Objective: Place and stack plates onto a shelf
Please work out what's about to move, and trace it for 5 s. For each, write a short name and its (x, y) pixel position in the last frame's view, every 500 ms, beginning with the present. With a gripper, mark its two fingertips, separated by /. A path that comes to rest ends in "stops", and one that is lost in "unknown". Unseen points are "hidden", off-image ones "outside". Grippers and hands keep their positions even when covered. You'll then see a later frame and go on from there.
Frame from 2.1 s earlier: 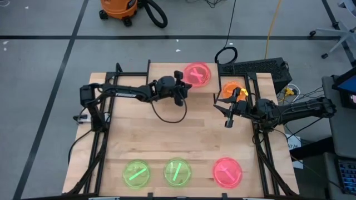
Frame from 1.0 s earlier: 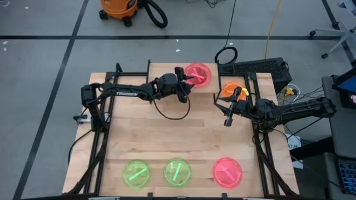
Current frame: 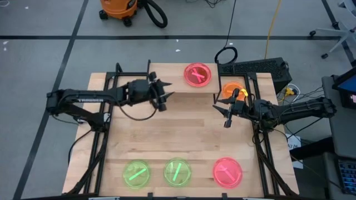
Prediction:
robot's left gripper: (172, 84)/(174, 92) (157, 91)/(160, 98) stops
robot's right gripper: (213, 105)/(214, 100) (213, 104)/(215, 99) (214, 101)/(216, 97) (211, 107)/(212, 102) (218, 107)/(220, 103) (231, 107)/(234, 104) (232, 106)/(235, 103) (232, 103)/(233, 102) (231, 105)/(231, 105) (229, 102)/(231, 100) (232, 101)/(235, 98)

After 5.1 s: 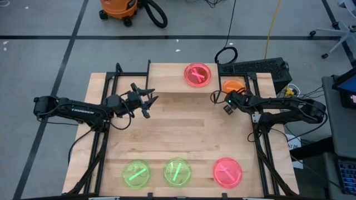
orange plate: (233, 89) (232, 90) (230, 90) (229, 91) (229, 91) (233, 90) (225, 83) (208, 71) (191, 59) (184, 65) (177, 70)
robot's right gripper: (233, 100)/(235, 98) (232, 100)/(232, 100) (227, 102)/(227, 102) (226, 105)/(228, 103) (229, 102)/(231, 99) (229, 100)/(229, 100) (230, 88)/(230, 88) (220, 72)/(220, 72) (186, 68)/(186, 68) (164, 75)/(164, 75) (162, 88)/(162, 88)

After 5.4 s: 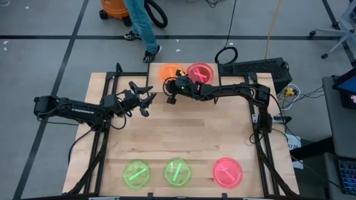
green plate: (136, 174) (136, 174) (136, 174) (136, 174) (136, 174) (136, 174) (136, 174) (136, 174) (136, 174) (138, 170) (147, 151)
robot's left gripper: (153, 87)/(157, 94) (153, 87)/(157, 94) (153, 87)/(157, 94) (154, 90)/(157, 97) (163, 99)/(165, 107) (163, 125)/(162, 133) (145, 151)/(143, 159) (135, 155)/(135, 162) (132, 156)/(132, 164) (133, 157)/(134, 164) (134, 160)/(134, 160)
robot's right gripper: (165, 83)/(165, 83) (163, 86)/(163, 86) (161, 87)/(162, 84) (172, 94)/(172, 91) (201, 108)/(201, 105) (208, 112)/(209, 108) (208, 111)/(209, 108) (209, 114)/(209, 111) stops

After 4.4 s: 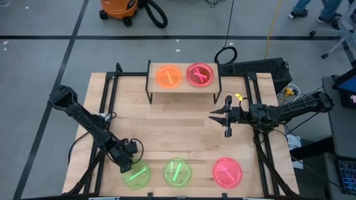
green plate: (136, 174) (145, 154) (153, 135) (159, 115) (163, 94) (167, 73) (168, 76) stops
robot's left gripper: (133, 157)/(134, 164) (133, 160)/(133, 160) (143, 139)/(143, 139) (146, 90)/(146, 90) (157, 67)/(158, 67) (154, 66)/(155, 66) (149, 61)/(152, 63) (137, 73)/(139, 77) (144, 92)/(145, 97) (146, 99)/(146, 104) (146, 103)/(147, 107)
robot's right gripper: (209, 116)/(209, 113) (209, 116)/(209, 113) (209, 115)/(209, 112) (209, 115)/(209, 112) (209, 115)/(209, 112) (209, 116)/(209, 112) (208, 115)/(209, 111) (205, 118)/(206, 114) (208, 130)/(208, 127) (215, 140)/(214, 137) (224, 153)/(224, 148)

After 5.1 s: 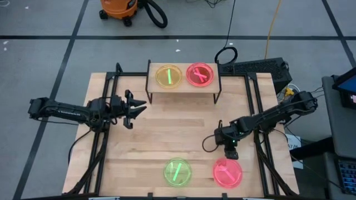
pink plate: (228, 173) (228, 173) (228, 173) (221, 165) (203, 146) (186, 113) (170, 79) (169, 73) (169, 76) stops
robot's left gripper: (147, 102)/(147, 107) (147, 102)/(147, 107) (147, 102)/(147, 107) (147, 102)/(147, 107) (146, 100)/(147, 104) (144, 96)/(145, 100) (144, 95)/(145, 99) (145, 95)/(146, 100) (144, 95)/(146, 100) (148, 102)/(149, 107) (154, 119)/(154, 124)
robot's right gripper: (225, 156)/(225, 151) (225, 159)/(225, 155) (227, 161)/(227, 159) (224, 157)/(224, 157) (208, 139)/(208, 139) (198, 97)/(198, 97) (180, 69)/(180, 69) (180, 66)/(180, 66) (179, 66)/(182, 63) (188, 78)/(189, 73) (196, 98)/(197, 92)

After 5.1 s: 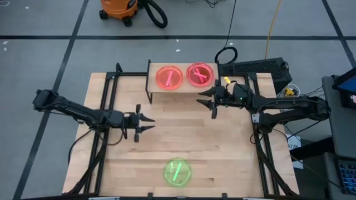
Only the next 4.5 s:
green plate: (177, 172) (177, 172) (177, 172) (177, 172) (176, 142) (175, 112) (174, 86) (171, 80) (169, 77) (169, 77)
robot's left gripper: (155, 121)/(155, 126) (160, 144)/(158, 149) (163, 168)/(160, 170) (166, 172)/(162, 173) (169, 167)/(169, 168) (170, 143)/(170, 143) (165, 91)/(165, 91) (163, 84)/(162, 85) (159, 82)/(159, 83) (159, 82)/(159, 83)
robot's right gripper: (196, 99)/(197, 93) (196, 99)/(197, 94) (196, 99)/(197, 94) (196, 103)/(197, 97) (196, 104)/(196, 99) (200, 106)/(201, 100) (210, 106)/(210, 100) stops

